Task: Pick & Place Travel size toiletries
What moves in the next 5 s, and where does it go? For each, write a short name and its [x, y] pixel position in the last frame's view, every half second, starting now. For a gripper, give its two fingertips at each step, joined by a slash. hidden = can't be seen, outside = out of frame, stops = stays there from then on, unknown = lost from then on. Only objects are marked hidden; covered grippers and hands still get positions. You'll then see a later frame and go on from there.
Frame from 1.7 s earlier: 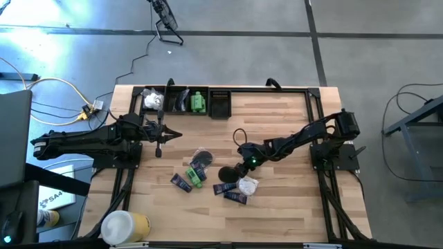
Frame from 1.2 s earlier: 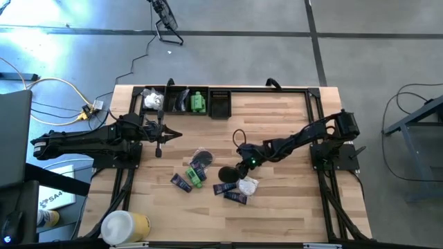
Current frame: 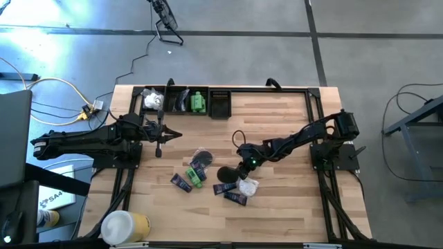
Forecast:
black round pad in clear wrapper: [226, 174] [226, 174] [226, 174] [226, 174] [224, 176] [224, 177] [221, 165] [221, 146] [219, 133] [217, 128] [217, 127]
robot's left gripper: [182, 135]/[182, 135] [182, 135]/[182, 135] [182, 135]/[182, 135] [182, 135]/[182, 135] [182, 135]/[182, 135] [182, 135]/[182, 135] [182, 135]/[182, 135] [182, 135]/[182, 135] [182, 135]/[182, 135] [182, 134]/[182, 135] [188, 125]/[188, 132]
robot's right gripper: [236, 172]/[236, 171] [235, 171]/[237, 170] [234, 171]/[236, 168] [232, 177]/[237, 172] [231, 176]/[234, 173] [232, 173]/[232, 173] [231, 165]/[231, 164] [230, 145]/[230, 145] [229, 132]/[229, 132] [228, 125]/[228, 124] [228, 125]/[228, 125]

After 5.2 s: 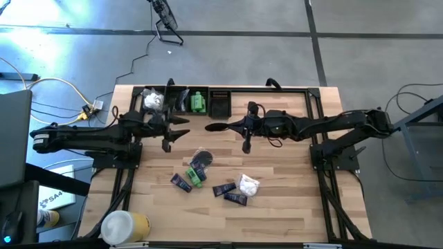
black round pad in clear wrapper: [217, 127] [216, 127] [217, 127] [218, 127] [218, 126] [218, 126] [217, 129] [216, 129] [215, 129] [209, 122] [199, 112]
robot's left gripper: [190, 121]/[190, 130] [198, 122]/[199, 131] [206, 121]/[206, 130] [212, 124]/[211, 133] [212, 126]/[211, 135] [212, 125]/[211, 134] [216, 127]/[215, 135] [216, 126]/[216, 134] [216, 128]/[216, 131] [216, 129]/[216, 131] [215, 123]/[215, 124]

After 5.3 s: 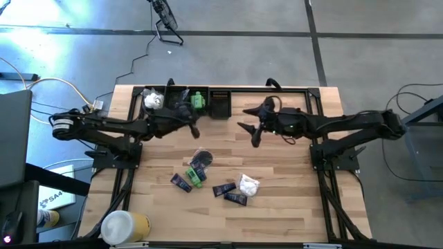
black round pad in clear wrapper: [192, 105] [184, 100] stops
robot's left gripper: [205, 108]/[206, 109] [179, 97]/[180, 98] [175, 97]/[176, 98] [173, 95]/[177, 98] [191, 96]/[193, 98] [205, 106]/[205, 107] [209, 118]/[209, 118] [201, 134]/[201, 134] [202, 134]/[202, 134] [201, 148]/[201, 148] [198, 150]/[199, 152]
robot's right gripper: [238, 123]/[242, 112] [237, 124]/[241, 114] [236, 125]/[240, 115] [236, 125]/[240, 115] [236, 125]/[240, 115] [236, 125]/[240, 115] [238, 128]/[243, 118] [238, 128]/[243, 118] [239, 131]/[241, 123] [241, 131]/[241, 131] [241, 131]/[241, 130]

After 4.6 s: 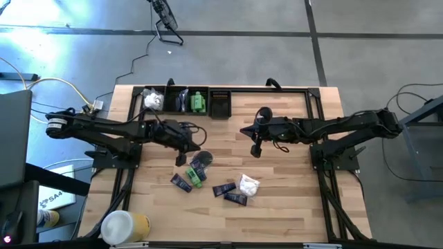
dark blue toiletry tube: [199, 170] [199, 170] [199, 170] [199, 170] [199, 170] [199, 170] [200, 171] [202, 173] [204, 173] [212, 167] [220, 156]
robot's left gripper: [200, 149]/[200, 149] [197, 150]/[198, 154] [192, 158]/[194, 161] [191, 159]/[193, 163] [193, 160]/[195, 163] [194, 160]/[196, 164] [194, 162]/[196, 166] [195, 165]/[196, 168] [195, 167]/[196, 167] [205, 164]/[205, 164] [211, 153]/[211, 153]

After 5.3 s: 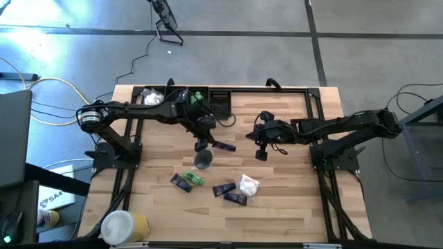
dark blue toiletry tube: [224, 146] [223, 124] [223, 106] [220, 103] [219, 106] stops
robot's left gripper: [214, 142]/[214, 142] [214, 123]/[214, 123] [213, 106]/[213, 106] [214, 104]/[214, 104] [212, 100]/[212, 100] [210, 103]/[210, 103] [212, 104]/[212, 104] [211, 103]/[213, 104] [217, 104]/[219, 106] [225, 122]/[226, 124] [221, 134]/[222, 137]

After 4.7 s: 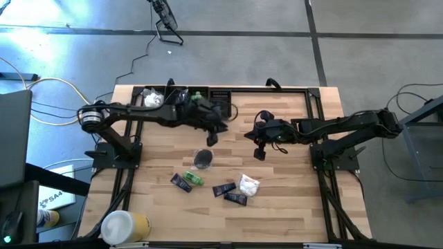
robot's left gripper: [227, 128]/[228, 130] [215, 136]/[215, 138] [206, 137]/[206, 140] [206, 140]/[206, 143] [193, 158]/[193, 160] [195, 155]/[195, 158] [197, 153]/[197, 156] [197, 150]/[198, 152] [199, 148]/[200, 150] [201, 150]/[202, 153] [209, 157]/[209, 160]
robot's right gripper: [245, 136]/[245, 135] [244, 135]/[244, 135] [241, 134]/[241, 133] [241, 134]/[241, 133] [241, 134]/[241, 133] [242, 134]/[242, 134] [242, 134]/[242, 134] [242, 136]/[242, 136] [255, 134]/[255, 134] [267, 132]/[267, 132] [267, 132]/[267, 132]

